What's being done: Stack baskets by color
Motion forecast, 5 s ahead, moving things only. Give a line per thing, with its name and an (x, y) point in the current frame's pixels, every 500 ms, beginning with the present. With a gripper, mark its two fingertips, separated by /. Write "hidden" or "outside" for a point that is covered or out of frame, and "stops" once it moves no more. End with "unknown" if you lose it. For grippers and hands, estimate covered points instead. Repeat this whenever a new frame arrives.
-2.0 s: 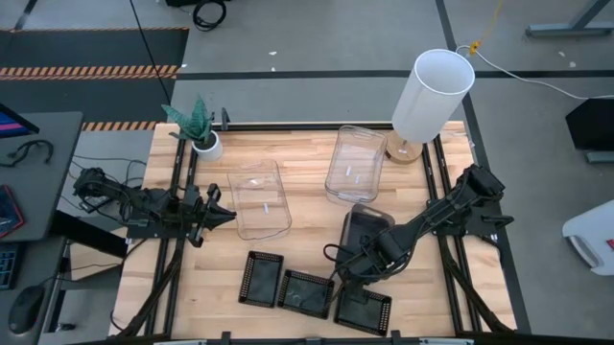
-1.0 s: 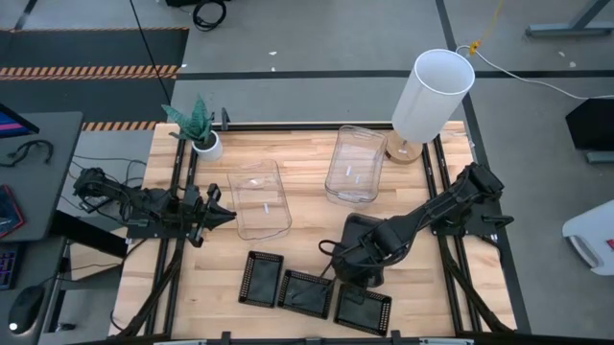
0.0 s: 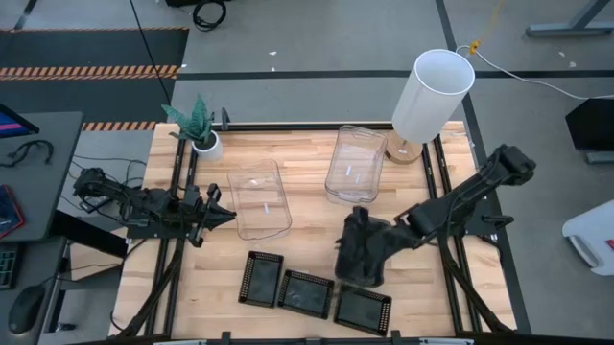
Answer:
clear plastic container: (259, 199) (259, 199) (259, 199) (259, 199) (259, 199) (259, 199) (259, 199) (259, 199) (258, 198) (261, 190) (264, 180)
robot's right gripper: (335, 248)/(334, 244) (333, 240)/(333, 237) (335, 248)/(335, 245) (336, 235)/(336, 233) (302, 231)/(302, 229) (281, 226)/(281, 223) (270, 238)/(267, 226) (268, 243)/(264, 229) (268, 236)/(265, 225) (271, 231)/(270, 228) (276, 222)/(276, 222)

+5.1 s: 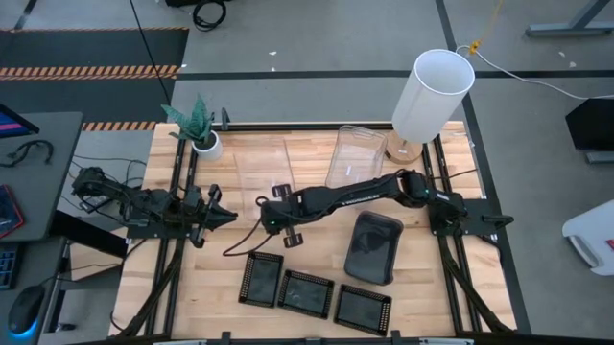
dark gray plastic tray: (373, 247) (373, 247) (373, 247) (373, 247) (373, 247) (373, 247) (373, 247) (373, 247) (373, 247) (379, 250) (394, 251)
clear plastic container: (265, 178) (279, 156) (303, 149) (335, 148) (350, 152) (357, 159) (355, 163) stops
robot's right gripper: (277, 218)/(277, 218) (286, 199)/(286, 199) (307, 193)/(307, 192) (334, 182)/(334, 182) (349, 187)/(349, 187) (350, 195)/(350, 194) (347, 200)/(349, 193) (331, 203)/(334, 194) (330, 246)/(332, 238) (351, 254)/(352, 245) (370, 255)/(370, 248)

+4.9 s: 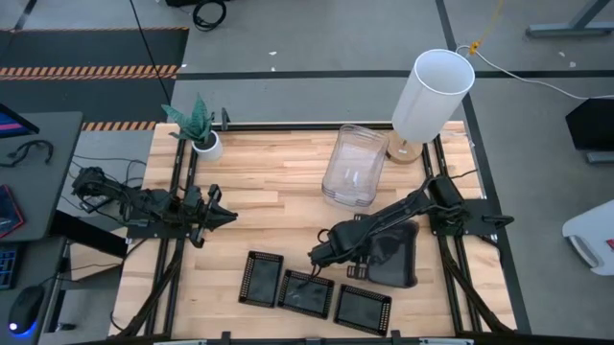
small black mesh basket: (363, 310) (363, 310) (363, 310) (363, 310) (362, 310) (362, 310) (355, 309) (322, 302) (306, 295) (319, 293) (319, 295)
robot's right gripper: (367, 256)/(367, 248) (362, 263)/(362, 257) (349, 296)/(351, 285) (347, 297)/(351, 282) (349, 295)/(353, 283) (352, 291)/(352, 290) (352, 288)/(352, 287) (307, 278)/(307, 278) (289, 275)/(289, 275) (303, 275)/(303, 275) (310, 277)/(310, 277)

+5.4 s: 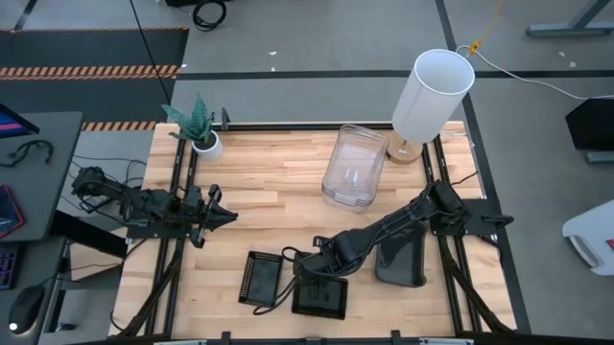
robot's left gripper: (237, 216)/(236, 218) (237, 216)/(236, 218) (237, 216)/(236, 218) (237, 216)/(236, 218) (237, 217)/(236, 218) (237, 216)/(236, 218) (234, 211)/(233, 212) (236, 219)/(236, 219) (248, 226)/(248, 229) (259, 245)/(259, 249) (265, 251)/(265, 264)
robot's right gripper: (310, 281)/(310, 276) (301, 276)/(302, 270) (316, 270)/(317, 263) (334, 246)/(334, 241) (354, 219)/(354, 216) (377, 211)/(377, 209) (383, 199)/(383, 199) (388, 191)/(387, 191) (386, 181)/(386, 180) stops

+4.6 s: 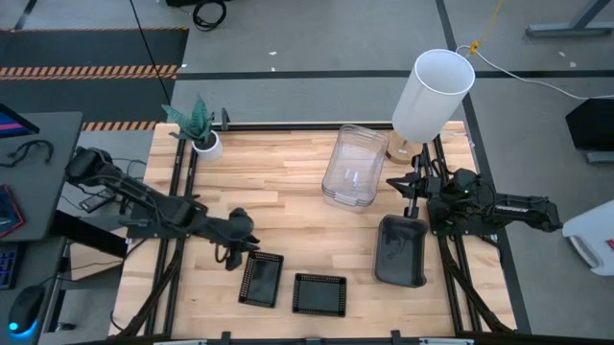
small black mesh basket: (261, 279) (261, 279) (261, 279) (261, 278) (273, 280) (292, 285) (306, 283) (313, 285) (316, 289) (316, 294) (319, 294)
robot's left gripper: (260, 245)/(260, 250) (266, 252)/(266, 265) (267, 252)/(266, 263) (266, 255)/(266, 262) (267, 254)/(267, 254) (307, 260)/(307, 260) (332, 266)/(332, 266) (337, 278)/(337, 278) (335, 287)/(334, 287) (339, 285)/(339, 285) (340, 282)/(340, 282)

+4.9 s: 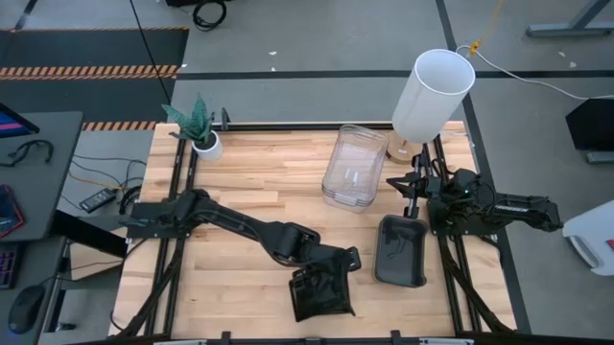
robot's left gripper: (341, 282)/(341, 282) (333, 280)/(333, 280) (336, 281)/(330, 283) (346, 272)/(338, 276) (304, 241)/(302, 244) (286, 235)/(284, 239) (273, 237)/(272, 241) (268, 221)/(267, 223) (253, 199)/(253, 199) (238, 200)/(238, 200) (231, 215)/(231, 215)

